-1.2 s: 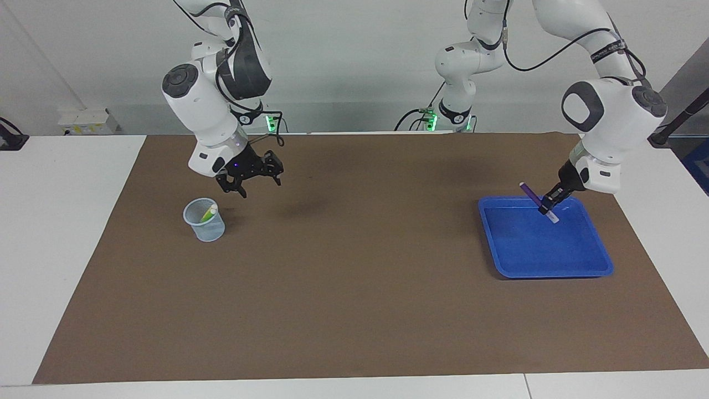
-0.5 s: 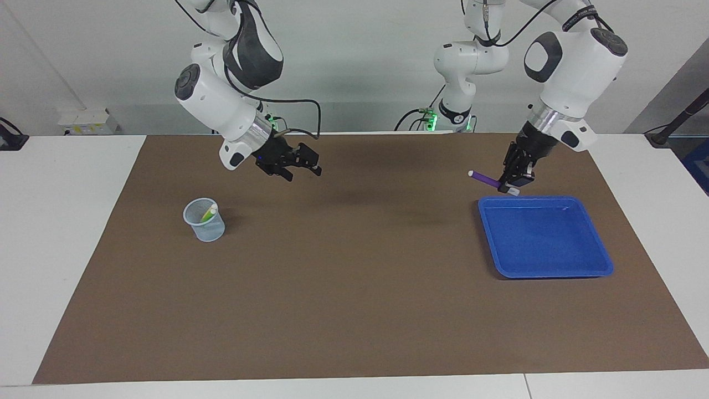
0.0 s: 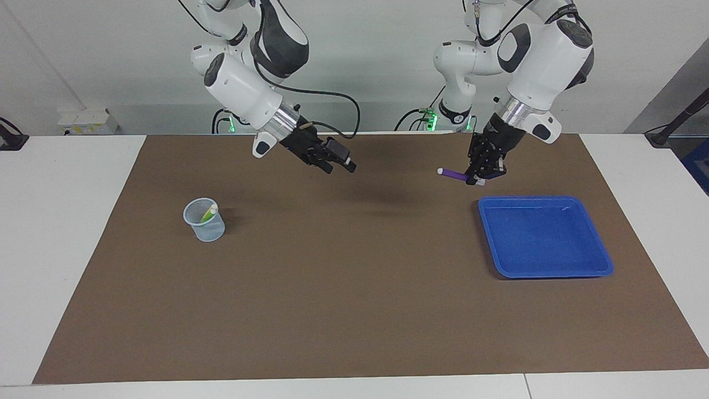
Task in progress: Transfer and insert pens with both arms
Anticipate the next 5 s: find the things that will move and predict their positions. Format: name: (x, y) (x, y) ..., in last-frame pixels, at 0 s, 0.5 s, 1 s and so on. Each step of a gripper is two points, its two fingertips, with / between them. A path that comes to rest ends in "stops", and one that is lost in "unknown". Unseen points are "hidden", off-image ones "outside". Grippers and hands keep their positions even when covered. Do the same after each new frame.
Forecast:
purple pen: (461, 176) (447, 169) (437, 161) (434, 159) (434, 157) (435, 156) (436, 156) (436, 156) (435, 157) (361, 174) (275, 182)
robot's left gripper: (471, 184)/(469, 179) (449, 171)/(446, 167) (444, 167)/(442, 163) (444, 165)/(442, 160) (444, 163)/(442, 159) (444, 162)/(441, 158) (446, 162)/(443, 157) (446, 164)/(441, 154) (447, 165)/(439, 142) (472, 157)/(485, 143) (517, 149)/(540, 143)
robot's right gripper: (331, 171)/(353, 170) (369, 158)/(390, 156) (395, 148)/(416, 143) (411, 150)/(432, 145) (418, 158)/(434, 154) (422, 159)/(432, 157) (425, 161)/(429, 160) (425, 161)/(429, 160) (419, 166)/(424, 165) (370, 181)/(376, 179) (282, 190)/(287, 187)

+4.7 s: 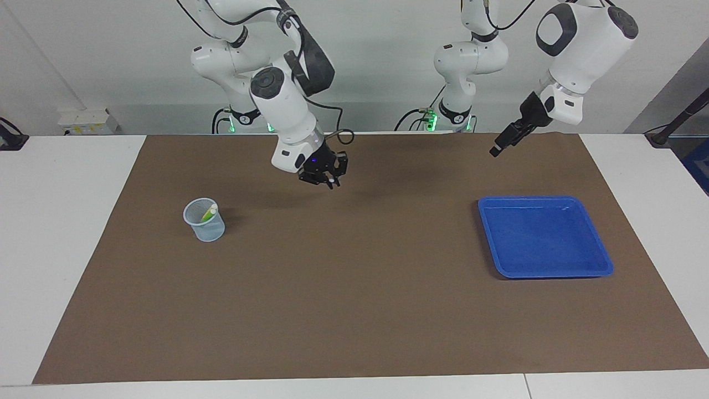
purple pen: (329, 178) (251, 185) (223, 199) (202, 210) (206, 216) stops
robot's left gripper: (492, 154)/(509, 144) (530, 146)/(557, 142) (555, 139)/(588, 136) (569, 140)/(604, 135) (567, 143)/(604, 141) (572, 147)/(610, 144) (544, 163)/(583, 163) (528, 170)/(565, 169) (535, 169)/(572, 168) (534, 156)/(569, 157) (535, 155)/(571, 156)
robot's right gripper: (335, 186)/(341, 183) (247, 187)/(252, 183) (204, 201)/(209, 196) (203, 210)/(208, 206) (198, 216)/(217, 200) (191, 208)/(221, 188) (206, 176)/(240, 161) (205, 173)/(242, 162) (214, 177)/(250, 165) (211, 177)/(248, 166) (204, 177)/(242, 167)

